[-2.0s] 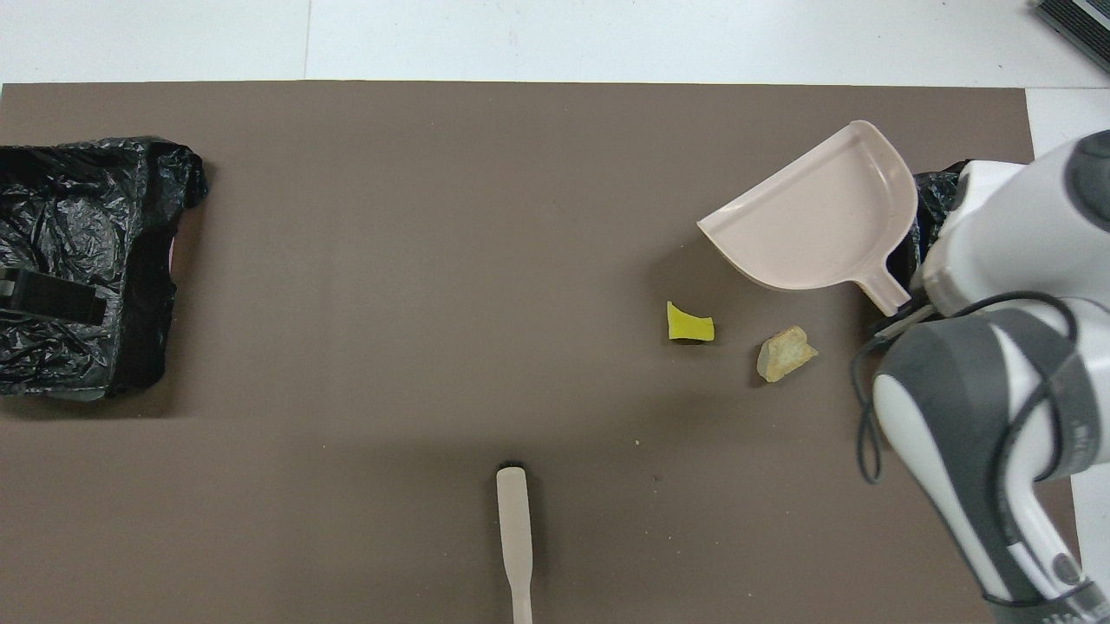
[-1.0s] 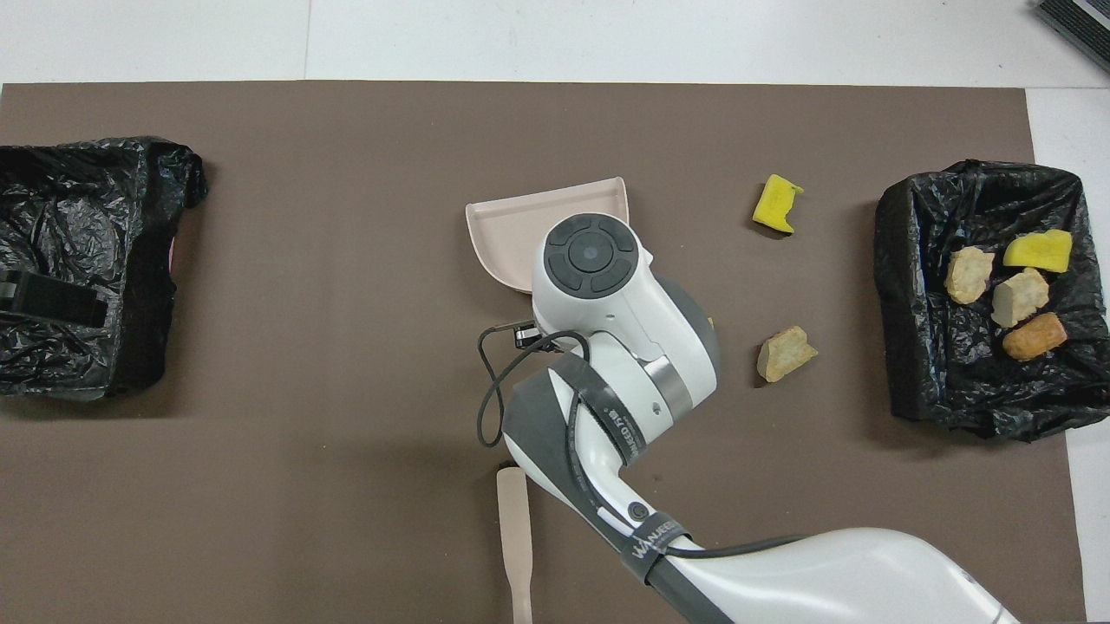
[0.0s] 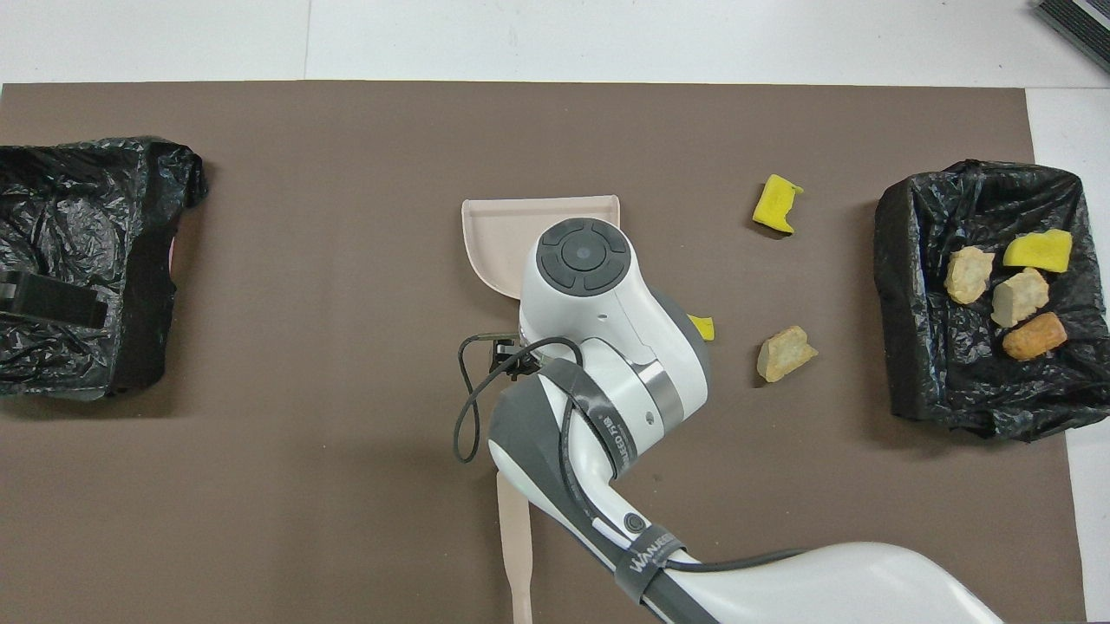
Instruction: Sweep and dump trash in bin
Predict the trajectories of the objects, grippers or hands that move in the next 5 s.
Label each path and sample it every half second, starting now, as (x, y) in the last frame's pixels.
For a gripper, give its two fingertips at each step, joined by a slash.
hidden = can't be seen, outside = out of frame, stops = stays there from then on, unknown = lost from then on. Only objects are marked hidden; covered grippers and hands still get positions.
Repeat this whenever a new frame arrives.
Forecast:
beige dustpan: (541, 263) (541, 263) (541, 263) (541, 263) (541, 263) (541, 263) (542, 259) (543, 257) (533, 261) (539, 285) (545, 297)
beige hand brush: (517, 555) (517, 555) (517, 555) (517, 555) (517, 555) (528, 558) (593, 546) (628, 539) (730, 445) (804, 351) (836, 293)
robot's left gripper: (98, 305)/outside (230, 270)/(132, 258) (406, 267)/(323, 261) (535, 299)/(465, 296) (558, 318)/(492, 315) (587, 331)/(524, 331) (565, 339)/(526, 338) (540, 323)/(518, 322) (494, 333)/(475, 320) (474, 337)/(461, 319) (474, 343)/(464, 323)
robot's right gripper: (582, 409)/(512, 409) (559, 513)/(488, 516) (581, 617)/(512, 620) outside outside outside outside/(582, 622) (667, 605)/(645, 603) (749, 519)/(728, 519) (827, 409)/(807, 410) (877, 325)/(856, 328)

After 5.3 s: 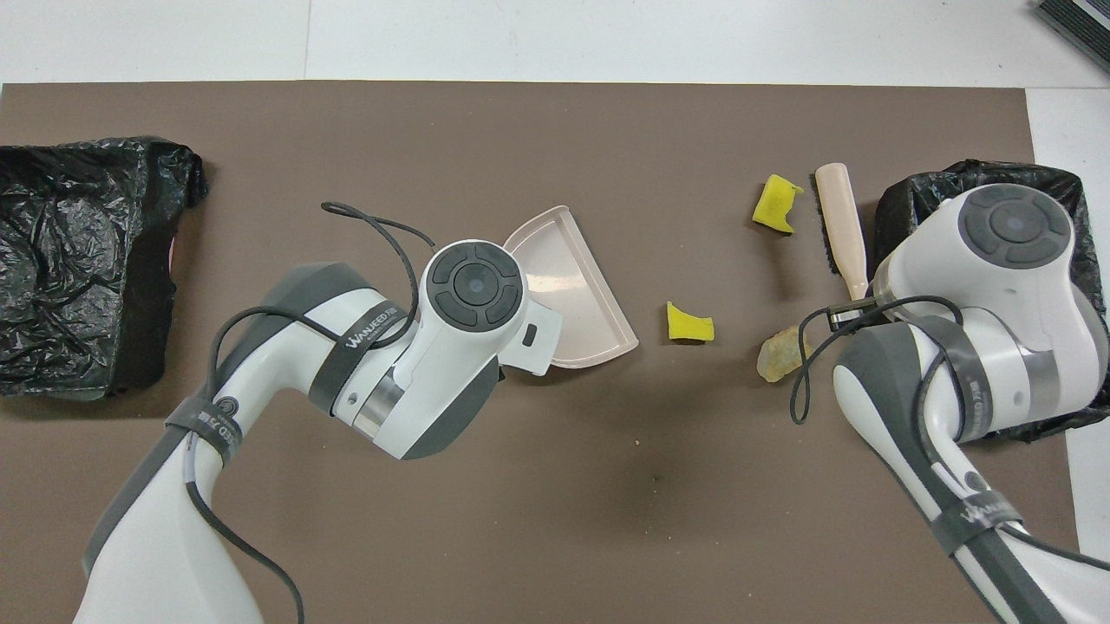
beige dustpan: (548, 303) (549, 318) (548, 331) (546, 335) (546, 338) (547, 341) (549, 345) stops
beige hand brush: (852, 263) (840, 234) (762, 244) (686, 277) (726, 310) (827, 354) (858, 375) (828, 398) (715, 384) (633, 403) (616, 411)
L-shaped yellow sponge piece: (777, 205) (768, 208) (720, 227) (647, 260) (596, 287) (535, 322) (537, 326) (539, 330) (538, 334) (531, 337) (529, 338)
small yellow sponge piece: (690, 324) (690, 324) (690, 324) (690, 324) (690, 324) (690, 324) (690, 324) (690, 324) (649, 318) (582, 339) (561, 348)
tan bread chunk: (786, 354) (786, 354) (786, 354) hidden hidden (786, 354) (786, 354) (771, 352) (681, 358) (597, 384) (576, 393)
robot's left gripper: (470, 348)/(462, 328) (464, 360)/(457, 338) (461, 367)/(454, 345) (458, 372)/(451, 351) stops
robot's right gripper: (889, 295)/(869, 299) (862, 276)/(844, 282) (764, 298)/(747, 304) (666, 359)/(650, 367) (766, 400)/(746, 405) (883, 417)/(861, 418) (894, 458)/(874, 458) (823, 452)/(805, 452) (722, 435)/(704, 436) (645, 467)/(628, 471) (652, 478)/(635, 484)

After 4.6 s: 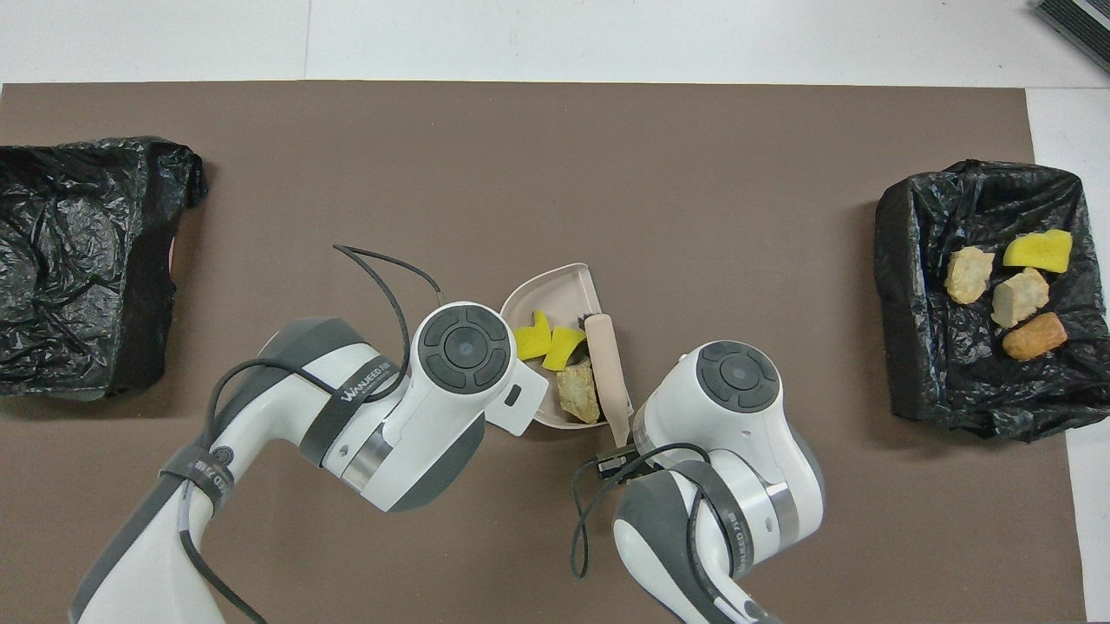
beige dustpan: (550, 354) (550, 354) (528, 354) (471, 321) (338, 288) (139, 281) (33, 283) (4, 277) hidden hidden hidden
beige hand brush: (616, 411) (616, 411) (699, 406) (670, 418) (616, 449) (554, 484) (535, 493) stops
L-shaped yellow sponge piece: (529, 338) (529, 338) (514, 328) (455, 296) (321, 265) (118, 255) hidden hidden hidden hidden (13, 259)
small yellow sponge piece: (564, 347) (560, 348) (553, 355) (496, 323) (365, 290) (166, 284) (45, 283) (7, 281) (17, 275) (21, 284) (17, 295)
tan bread chunk: (578, 392) (576, 393) (552, 399) (494, 368) (367, 337) (171, 333) (48, 336) (6, 329) (38, 320) (64, 317) (66, 317)
robot's left gripper: (461, 385)/(455, 364) (451, 373)/(449, 351) (417, 348)/(418, 326) (332, 304)/(333, 281) (178, 296)/(177, 271) outside outside outside outside outside outside
robot's right gripper: (640, 471)/(623, 475) (668, 476)/(651, 482) (742, 467)/(724, 472) (688, 494)/(669, 499) (623, 532)/(603, 534) (573, 558)/(553, 560) (564, 555)/(529, 558) (609, 530)/(539, 532) (663, 443)/(585, 462) (776, 358)/(690, 375) (908, 307)/(818, 325)

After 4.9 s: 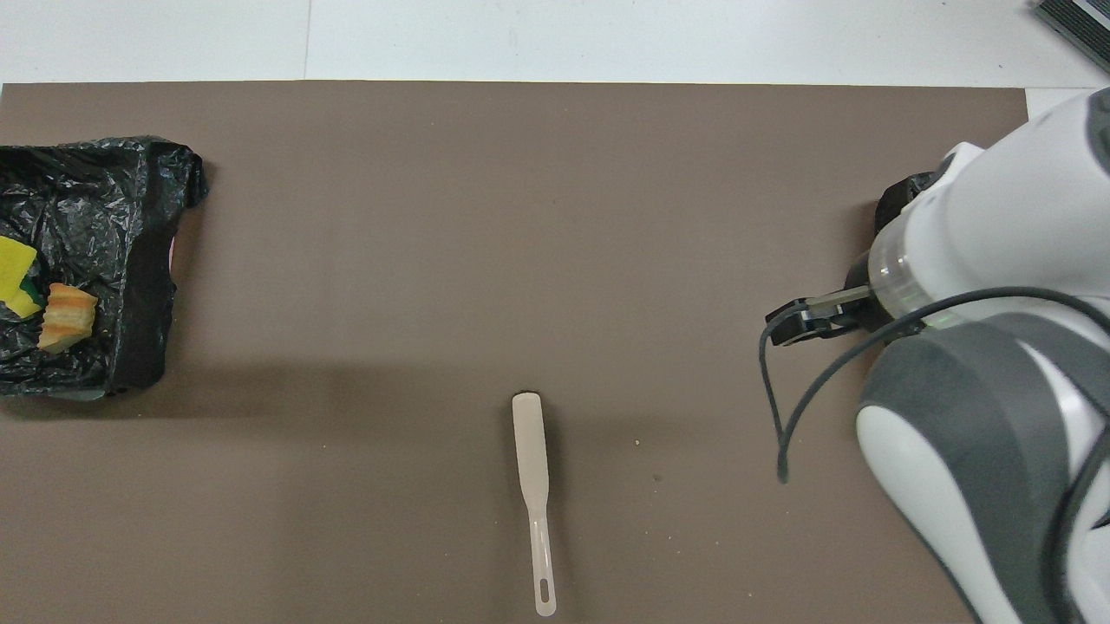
beige dustpan: hidden (7, 270) (16, 265) (263, 242) (414, 224) (511, 215) (529, 226) (523, 232) stops
L-shaped yellow sponge piece: (9, 263) (31, 238) hidden hidden hidden (31, 234) (31, 234) (31, 234) (31, 234) (31, 234) hidden
robot's left gripper: outside outside (3, 290)/outside (209, 310)/(187, 291) (417, 295)/(393, 288) (511, 291)/(488, 287) (532, 297)/(510, 295) (534, 302)/(502, 302) (542, 286)/(476, 287) (447, 267)/(373, 262) (293, 268)/(205, 253)
robot's right gripper: (883, 314)/(794, 332) (977, 295)/(884, 306) (1003, 300)/(909, 310) (1000, 300)/(906, 311) (1022, 295)/(927, 303) (1039, 290)/(943, 295) (1062, 280)/(965, 283) (1063, 277)/(965, 281) (1050, 276)/(955, 280) stops

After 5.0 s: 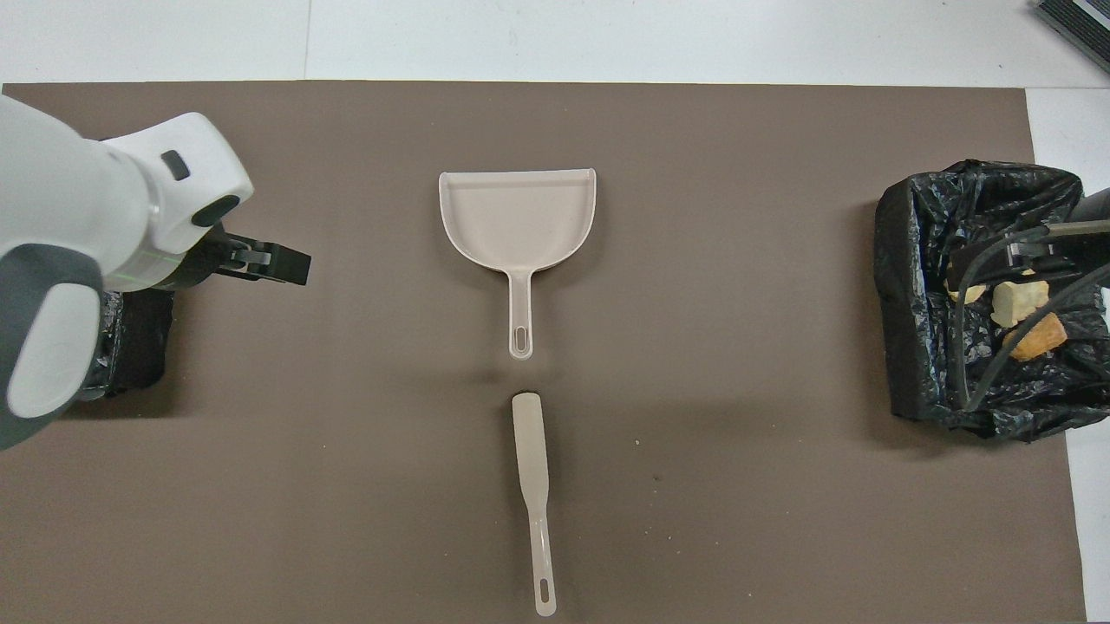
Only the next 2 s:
robot's left gripper: (297, 268)/(210, 253) (141, 267)/(37, 248) (107, 284)/(1, 267) (107, 292)/(1, 276) unknown

